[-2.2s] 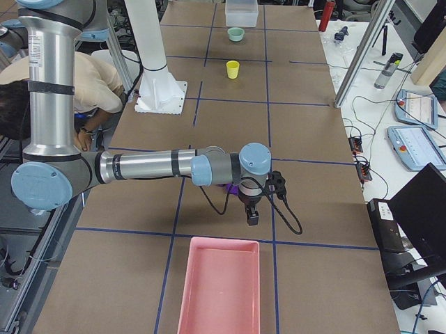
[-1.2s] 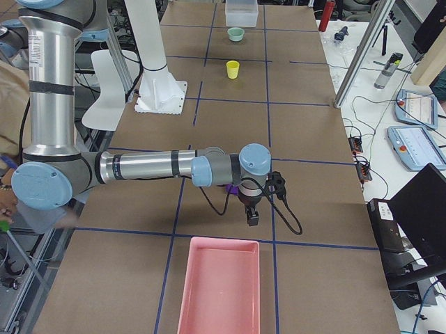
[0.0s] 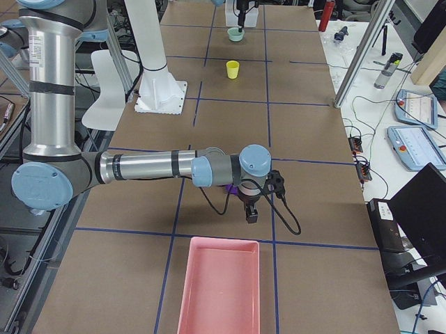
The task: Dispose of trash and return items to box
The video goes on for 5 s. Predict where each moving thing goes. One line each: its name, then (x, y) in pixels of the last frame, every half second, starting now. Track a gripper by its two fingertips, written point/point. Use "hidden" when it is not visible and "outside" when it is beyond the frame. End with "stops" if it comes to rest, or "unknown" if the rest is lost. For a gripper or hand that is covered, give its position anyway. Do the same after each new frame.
yellow cup: (233, 69) (233, 69) (233, 69) (233, 69) (233, 69) (237, 58) (242, 46) (247, 24) (251, 1) (244, 2) (241, 5)
robot's left gripper: (242, 29)/(240, 33) (234, 48)/(235, 53) (233, 55)/(234, 62) (233, 58)/(234, 66) (230, 66)/(231, 73) (230, 70)/(230, 71) (241, 49)/(241, 49) (251, 14)/(251, 14) outside (244, 2)/(244, 2) (239, 11)/(239, 11)

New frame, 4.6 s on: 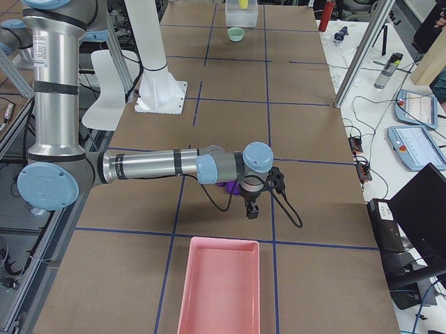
yellow cup: (243, 2) (240, 6) (238, 10) (236, 13) stops
purple cloth: (236, 179) (236, 179) (236, 179) (236, 179) (236, 179) (236, 179) (236, 179) (236, 177) (236, 174) (237, 188) (239, 203)
robot's left gripper: (244, 3)/(243, 3) (239, 12)/(238, 12) (236, 15)/(236, 16) (237, 16)/(236, 16) (244, 9)/(241, 12) outside/(249, 1) outside outside outside/(252, 1) (253, 4)/(252, 9) (252, 11)/(250, 16)
robot's right gripper: (243, 193)/(249, 215) (242, 193)/(248, 214) (242, 190)/(248, 212) (245, 181)/(249, 202) (247, 170)/(248, 189) (242, 163)/(241, 180) (239, 162)/(238, 178) (239, 167)/(239, 176) (239, 168)/(239, 168) (242, 159)/(242, 160) (248, 172)/(248, 173)

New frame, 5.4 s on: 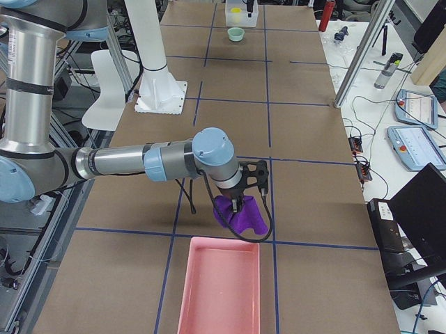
pale green bowl: (236, 34) (236, 34) (236, 34) (236, 34) (236, 34) (237, 31) (242, 20) (248, 9) (251, 1) (248, 1) (245, 1)
purple cloth: (240, 215) (223, 261) (218, 281) (216, 293) stops
robot's left gripper: (251, 15)/(249, 20) (250, 16)/(248, 21) (247, 19)/(246, 25) (238, 31)/(238, 37) (235, 36)/(235, 42) (235, 41)/(235, 45) (235, 43)/(235, 43) (241, 28)/(240, 28) (251, 2)/(250, 3) outside (241, 4)/(241, 5)
robot's right gripper: (243, 199)/(243, 200) (226, 250)/(226, 251) (214, 272)/(215, 273) (222, 256)/(225, 276) (231, 240)/(236, 268) (232, 237)/(237, 264) (233, 235)/(238, 262) (238, 225)/(244, 251) (240, 217)/(245, 243) (245, 205)/(249, 230) (248, 200)/(251, 224)

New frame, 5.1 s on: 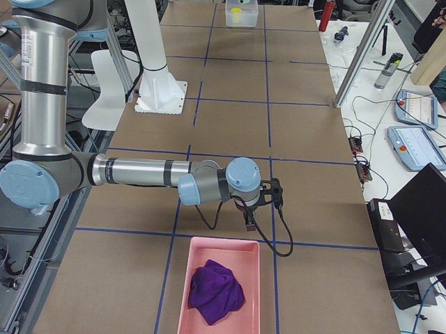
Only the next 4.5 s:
robot's left gripper: (241, 5)/(241, 5) (240, 6)/(240, 7) (243, 3)/(241, 8) outside/(245, 5) outside stops
robot's right gripper: (248, 200)/(251, 224) (247, 200)/(250, 225) (247, 200)/(250, 224) (247, 196)/(251, 220) (247, 198)/(250, 221) (246, 186)/(249, 208) (245, 183)/(247, 206) stops

